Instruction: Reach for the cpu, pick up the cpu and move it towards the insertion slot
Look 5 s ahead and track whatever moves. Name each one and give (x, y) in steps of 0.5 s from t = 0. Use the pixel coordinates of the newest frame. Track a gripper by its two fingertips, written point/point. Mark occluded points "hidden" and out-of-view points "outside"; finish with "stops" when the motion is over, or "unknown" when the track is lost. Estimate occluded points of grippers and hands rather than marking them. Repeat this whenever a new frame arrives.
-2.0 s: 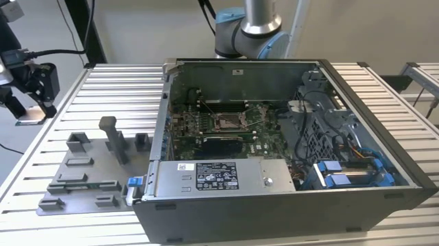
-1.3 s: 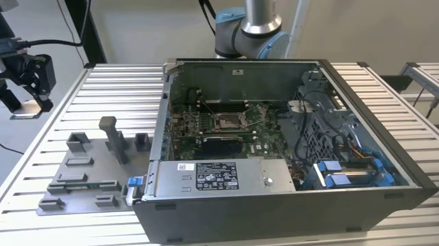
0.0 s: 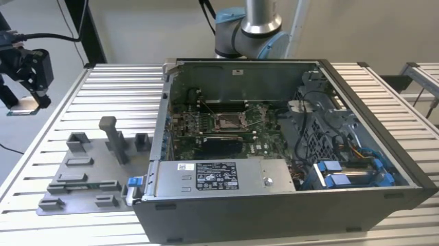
CPU chip: (24, 106) (25, 106) (27, 106) (30, 106) (33, 106) (37, 105) (41, 105) (47, 105) (52, 105) (57, 105) (62, 105)
black robot gripper: (13, 107)/(45, 105) (14, 107)/(46, 105) (16, 106)/(48, 105) (19, 106)/(50, 105) (22, 106)/(54, 105) (26, 106)/(57, 105) (30, 106)/(61, 105) (35, 105)/(66, 105) (40, 105)/(71, 104) (46, 105)/(76, 104) (51, 105)/(81, 104)

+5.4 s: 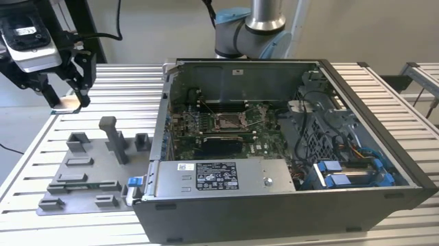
CPU chip: (67, 105) (72, 104) (77, 104) (83, 104) (88, 104) (95, 104) (102, 103) (110, 103) (119, 103) (128, 103) (137, 102)
black robot gripper: (55, 105)/(85, 104) (60, 105)/(90, 104) (65, 105)/(95, 104) (70, 105)/(100, 104) (76, 104)/(105, 104) (83, 104)/(112, 104) (89, 104)/(118, 103) (97, 104)/(126, 103) (106, 103)/(135, 103) (115, 103)/(144, 103) (124, 103)/(153, 102)

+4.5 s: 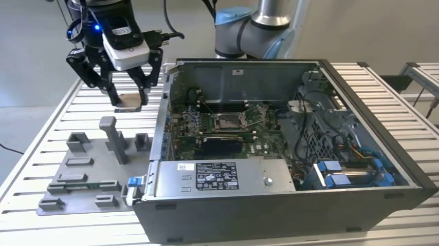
CPU chip: (128, 103) (137, 102) (147, 102) (156, 102) (165, 102) (174, 101) (183, 101) (191, 101) (199, 101) (214, 101) (226, 100)
black robot gripper: (115, 103)/(144, 103) (124, 103)/(153, 102) (133, 103)/(162, 102) (142, 103)/(171, 102) (151, 103)/(179, 102) (160, 103)/(188, 102) (168, 102)/(197, 101) (177, 102)/(205, 101) (185, 102)/(213, 101) (200, 101)/(228, 101) (212, 101)/(239, 100)

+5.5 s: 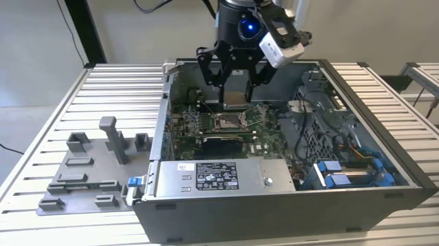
CPU chip: (235, 100) (238, 100) (242, 99) (245, 99) (248, 99) (248, 99) (247, 98) (245, 95) (243, 91) (241, 87) (238, 83)
black robot gripper: (221, 100)/(248, 100) (225, 100)/(252, 100) (228, 100)/(256, 99) (232, 100)/(259, 99) (235, 100)/(261, 99) (235, 100)/(261, 99) (234, 98)/(260, 98) (232, 96)/(258, 96) (230, 92)/(256, 92) (228, 88)/(253, 88) (226, 84)/(251, 84)

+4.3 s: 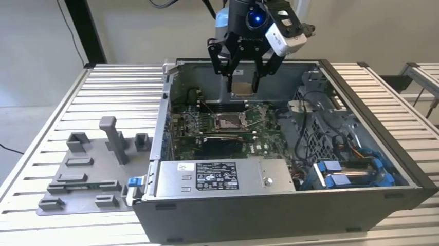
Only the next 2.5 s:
CPU chip: (241, 89) (239, 85) (237, 80) (236, 76) (235, 72) (234, 70)
black robot gripper: (229, 90)/(254, 90) (227, 86)/(252, 86) (225, 82)/(250, 82) (224, 78)/(248, 78) (223, 74)/(246, 74) (222, 71)/(245, 71)

